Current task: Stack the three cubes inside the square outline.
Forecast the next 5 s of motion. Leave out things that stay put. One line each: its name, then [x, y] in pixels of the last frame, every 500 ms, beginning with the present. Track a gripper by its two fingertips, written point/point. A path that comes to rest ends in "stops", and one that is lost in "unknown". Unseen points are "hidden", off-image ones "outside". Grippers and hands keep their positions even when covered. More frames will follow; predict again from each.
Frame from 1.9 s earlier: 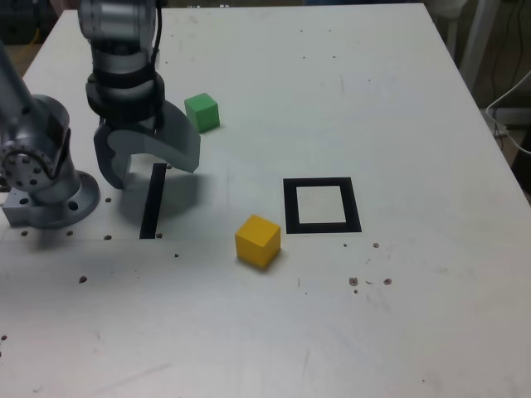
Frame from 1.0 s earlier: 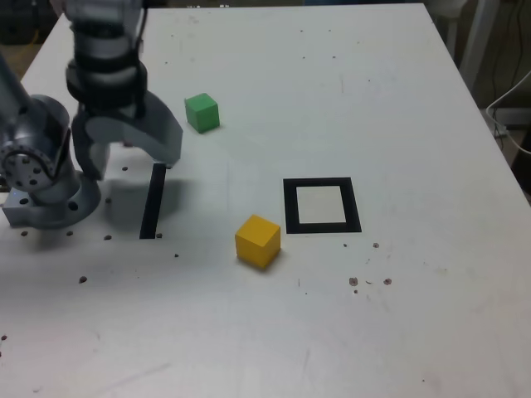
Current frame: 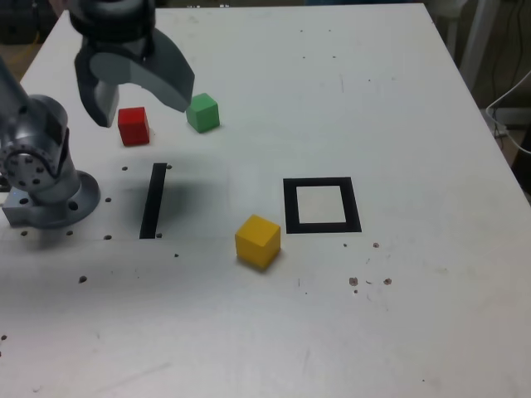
gripper: [188, 126]/[114, 115] [195, 104]/[126, 93] [169, 93]/[102, 78] [157, 104]/[91, 90] [157, 109]/[95, 96] [154, 116]/[96, 104] [159, 131]/[103, 121] [160, 132]/[111, 123] [143, 132]/[113, 126] [134, 130]/[116, 127] [143, 121]/[124, 117]

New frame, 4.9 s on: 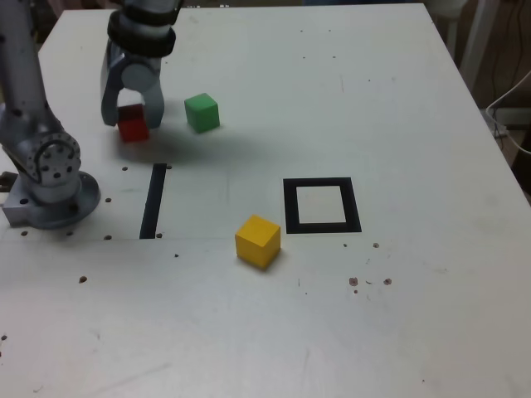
red cube: [133, 123] [165, 112] [201, 121] [239, 133] [271, 150] [297, 170] [311, 182] [316, 192] [318, 196] stops
gripper: [137, 127]/[118, 124] [172, 113]/[152, 109] [209, 117]/[188, 112] [247, 131]/[226, 125] [286, 151]/[265, 145] [305, 171]/[284, 164] [323, 183]/[301, 177] [335, 198]/[299, 186] [364, 200]/[298, 179] [371, 181]/[299, 161] [304, 196]/[232, 163]

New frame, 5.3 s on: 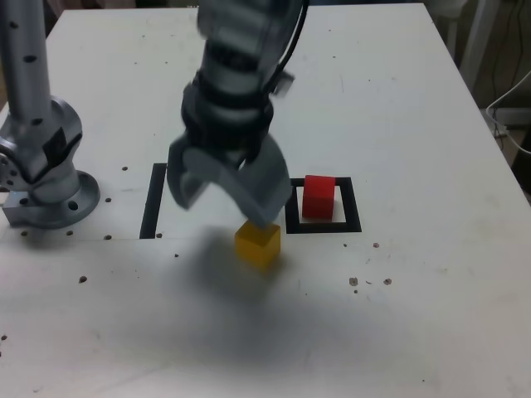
yellow cube: [258, 241] [258, 241] [258, 241] [251, 241] [240, 230] [250, 182] [303, 144] [308, 157] [315, 168] [319, 171] [316, 176]
gripper: [268, 235]/[199, 196] [270, 256]/[211, 221] [270, 255]/[225, 229] [249, 244]/[230, 234] [233, 238]/[226, 234] [238, 175]/[232, 171] [303, 143]/[296, 141] [302, 157]/[295, 156] [311, 174]/[304, 172] [326, 177]/[308, 174] [353, 190]/[301, 178]

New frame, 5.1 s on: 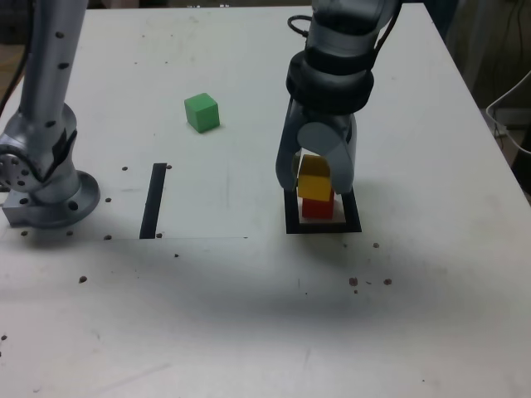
green cube: [202, 113] [202, 113] [202, 113] [202, 113] [202, 113] [202, 113] [202, 113] [203, 113] [213, 111] [226, 92] [244, 74]
gripper: [363, 194]/[297, 179] [373, 182]/[299, 165] [321, 119]/[248, 108] [257, 80]/[191, 81] [218, 82]/[166, 89] [220, 99]/[173, 103] [224, 102]/[181, 106] [218, 113]/[185, 115] [219, 119]/[197, 121] [209, 111]/[205, 112] [228, 76]/[224, 76]

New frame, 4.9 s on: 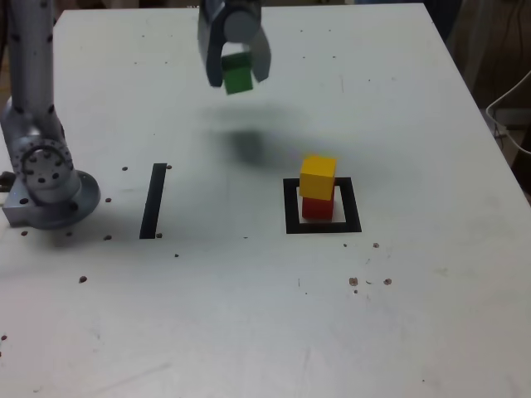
green cube: [236, 74] [273, 77] [301, 111] [302, 135] [309, 141] [312, 147] [318, 153] stops
gripper: [227, 80]/[223, 79] [263, 84]/[258, 84] [293, 117]/[288, 116] [293, 144]/[287, 143] [306, 149]/[295, 146] [336, 162]/[295, 153] [372, 168]/[296, 150] [356, 159]/[279, 142] [281, 142]/[201, 125] [220, 173]/[146, 157] [202, 192]/[130, 178]

